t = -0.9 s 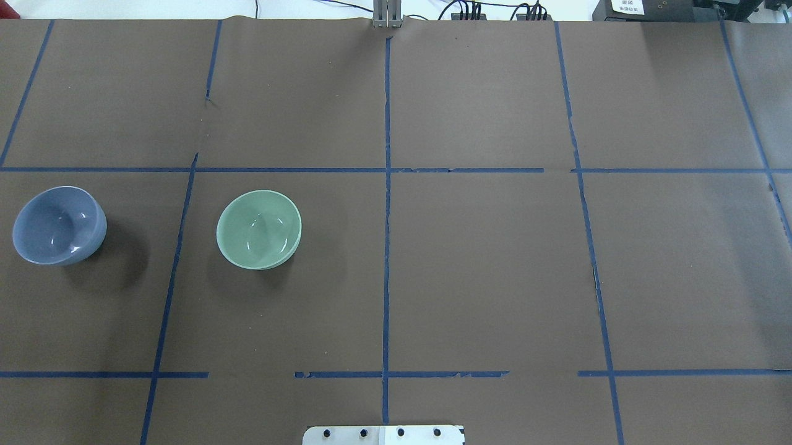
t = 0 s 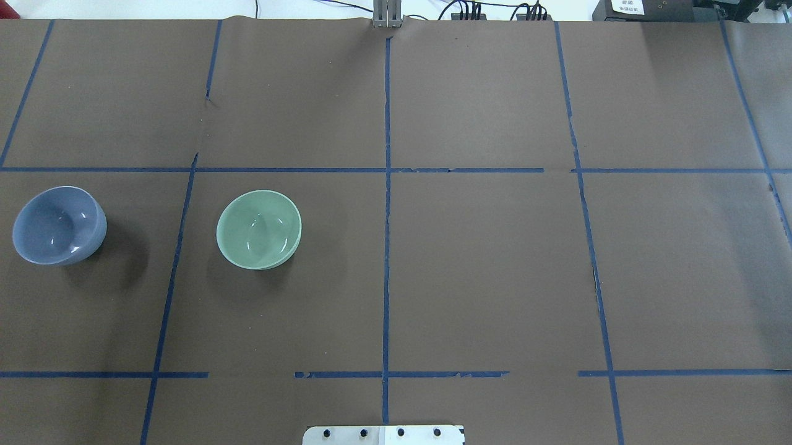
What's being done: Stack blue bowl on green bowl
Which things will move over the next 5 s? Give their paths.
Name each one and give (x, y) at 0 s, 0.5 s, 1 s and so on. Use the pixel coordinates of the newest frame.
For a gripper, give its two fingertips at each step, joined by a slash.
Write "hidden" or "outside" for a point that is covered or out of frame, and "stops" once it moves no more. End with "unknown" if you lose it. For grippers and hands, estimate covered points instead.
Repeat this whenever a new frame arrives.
blue bowl: (59, 226) (59, 226) (59, 226) (59, 226) (59, 226) (60, 226) (65, 221) (116, 215) (167, 209) (211, 207) (242, 214)
black robot gripper: outside outside outside (8, 206)/(0, 230) (30, 219)/(0, 242) (26, 222)/(17, 229) (27, 222)/(21, 227) (78, 222)/(72, 227) (128, 221)/(122, 226) (173, 222)/(166, 228) (206, 228)/(199, 234)

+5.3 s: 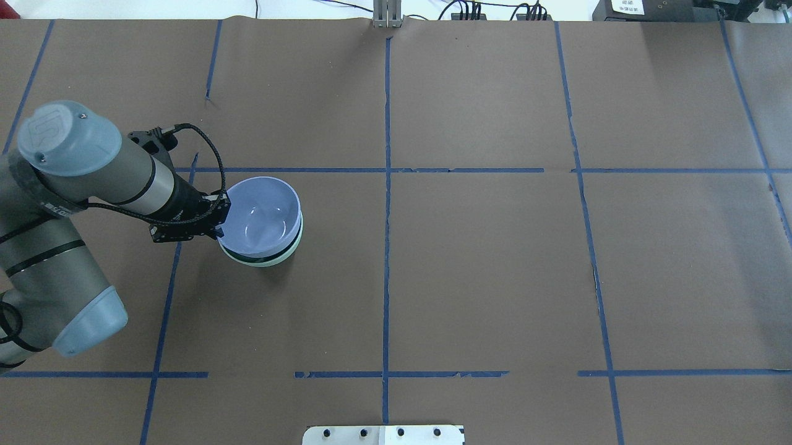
black robot gripper: (224, 231)/(217, 237) (224, 237)/(215, 244) (232, 233)/(204, 248) (238, 226)/(196, 248) outside outside outside outside outside outside outside

